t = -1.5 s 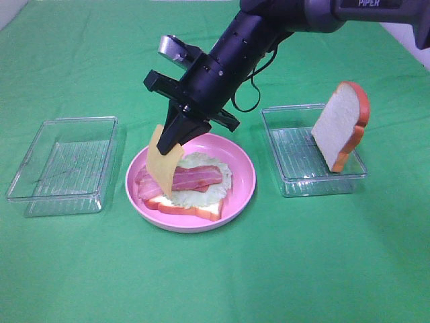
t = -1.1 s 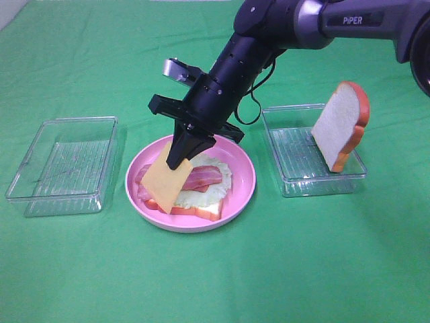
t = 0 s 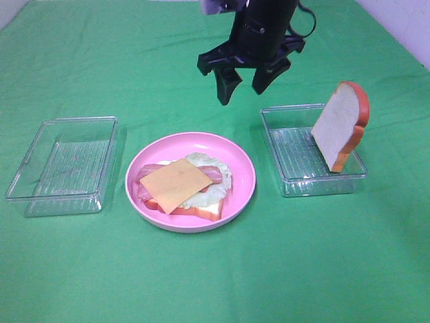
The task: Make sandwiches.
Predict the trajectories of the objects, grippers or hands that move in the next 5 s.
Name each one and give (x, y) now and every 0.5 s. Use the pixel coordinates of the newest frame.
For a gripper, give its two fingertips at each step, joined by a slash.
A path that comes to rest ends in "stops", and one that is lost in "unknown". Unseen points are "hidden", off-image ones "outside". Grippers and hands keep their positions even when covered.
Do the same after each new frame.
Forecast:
white bread slice: (341, 126) (341, 126) (341, 126) (340, 126) (339, 126) (283, 126) (228, 126) (182, 132) (158, 151) (166, 163) (175, 171)
black robot gripper: (224, 105)/(259, 94) (299, 71)/(341, 64) (336, 83)/(381, 82) (340, 102)/(372, 99) (343, 122)/(362, 116) (291, 122)/(308, 121) (239, 121)/(255, 126) (194, 128)/(209, 137) (167, 149)/(182, 158) (173, 161)/(189, 169) (181, 173)/(216, 184)

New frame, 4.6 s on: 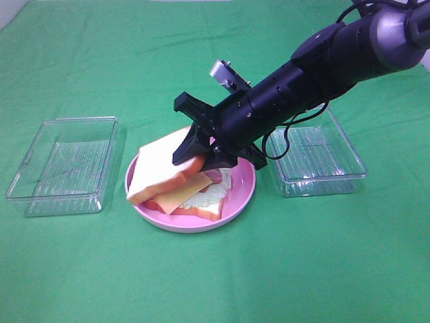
white bread slice: (167, 165) (177, 173) stops
black robot gripper: (175, 164)/(191, 172) (182, 176)/(222, 187) (232, 158)/(277, 155) (308, 159)/(332, 167) outside outside outside outside outside outside outside

